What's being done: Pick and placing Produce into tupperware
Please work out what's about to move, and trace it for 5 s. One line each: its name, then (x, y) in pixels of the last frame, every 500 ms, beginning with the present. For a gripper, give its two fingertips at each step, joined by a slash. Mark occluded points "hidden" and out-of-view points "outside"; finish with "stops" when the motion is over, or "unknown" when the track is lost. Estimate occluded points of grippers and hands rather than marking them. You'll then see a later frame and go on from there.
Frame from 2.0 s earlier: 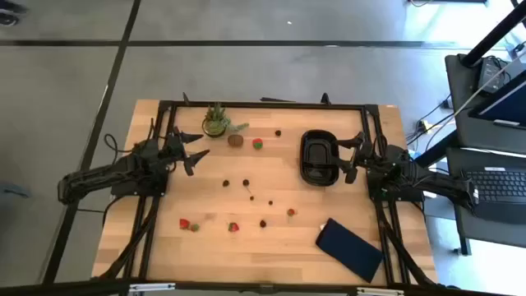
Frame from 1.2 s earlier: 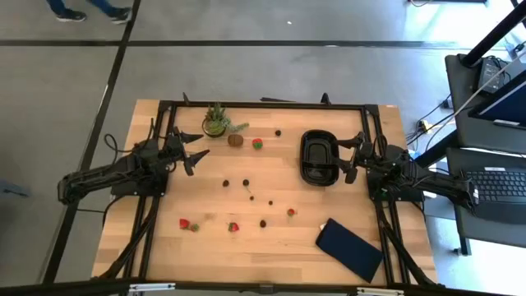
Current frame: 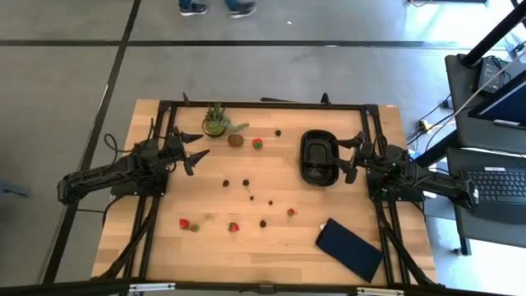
robot's right gripper: (329, 156)/(333, 141) (329, 156)/(333, 141) (329, 156)/(333, 141) (331, 156)/(334, 140) (317, 157)/(319, 139) (293, 196)/(290, 177) (289, 219)/(288, 202) stops

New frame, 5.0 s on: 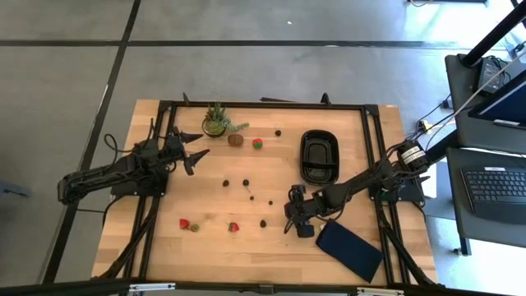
robot's right gripper: (290, 219)/(288, 206) (289, 216)/(288, 209) (287, 210)/(286, 204) (302, 172)/(304, 166) (316, 139)/(320, 134) (321, 147)/(323, 144) (308, 132)/(310, 129) (297, 126)/(305, 115) (288, 112)/(297, 102) (275, 123)/(284, 113) (274, 132)/(283, 123)

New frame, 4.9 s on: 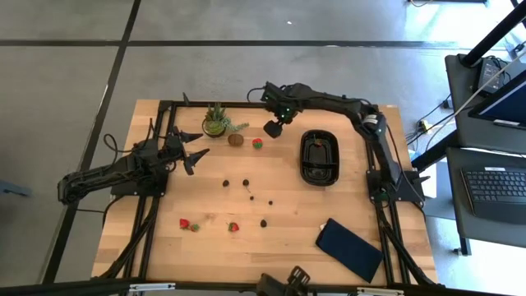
robot's right gripper: (275, 130)/(283, 121) (274, 136)/(282, 127) (274, 134)/(282, 126) (273, 136)/(282, 128) (275, 135)/(281, 130) (276, 135)/(281, 131) (276, 136)/(280, 132) (280, 137)/(283, 133) (286, 135)/(290, 131) (306, 141)/(310, 136) (314, 151)/(319, 147)

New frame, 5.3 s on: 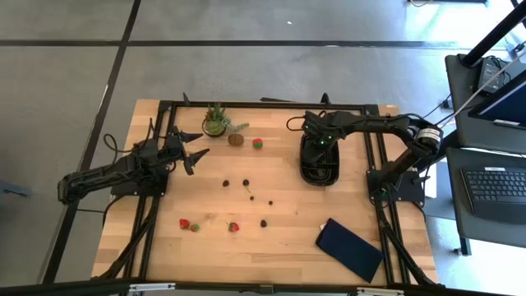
robot's right gripper: (314, 154)/(319, 150) (314, 154)/(318, 150) (312, 156)/(320, 150) (296, 139)/(304, 132) (281, 129)/(288, 121) (276, 135)/(286, 120) (258, 139)/(267, 124) (252, 146)/(259, 131) (254, 150)/(262, 136) stops

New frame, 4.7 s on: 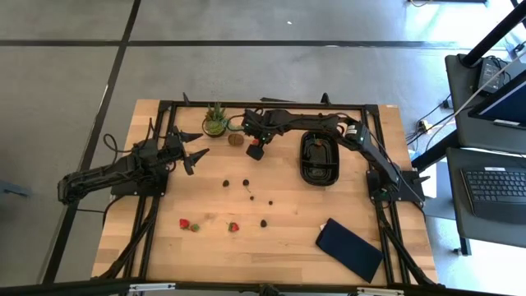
large red strawberry: (257, 144) (257, 144) (257, 144) (258, 143) hidden hidden hidden hidden hidden (311, 147) (309, 149)
robot's right gripper: (254, 150)/(262, 135) (255, 149)/(261, 137) (255, 147)/(260, 138) (256, 148)/(260, 141) (264, 147)/(268, 140) (287, 150)/(291, 142) (310, 151)/(316, 144) (312, 153)/(318, 146) (311, 152)/(317, 145) (310, 153)/(318, 145) (298, 143)/(306, 134)

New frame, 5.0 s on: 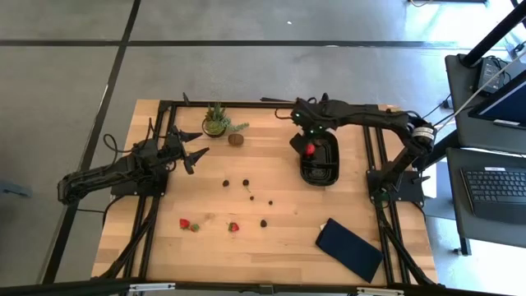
blueberry: (270, 202) (270, 202) (270, 202) hidden (270, 202) (270, 202) (270, 202) (270, 202) (270, 200) (270, 202) (277, 184)
robot's right gripper: (298, 143)/(306, 134) (271, 165)/(276, 153) (267, 185)/(276, 173) (266, 204)/(274, 192) (272, 206)/(281, 195) (271, 205)/(279, 194) (269, 204)/(275, 193) (267, 204)/(273, 194) (269, 202)/(272, 197) (269, 202)/(271, 199) (272, 185)/(274, 183)

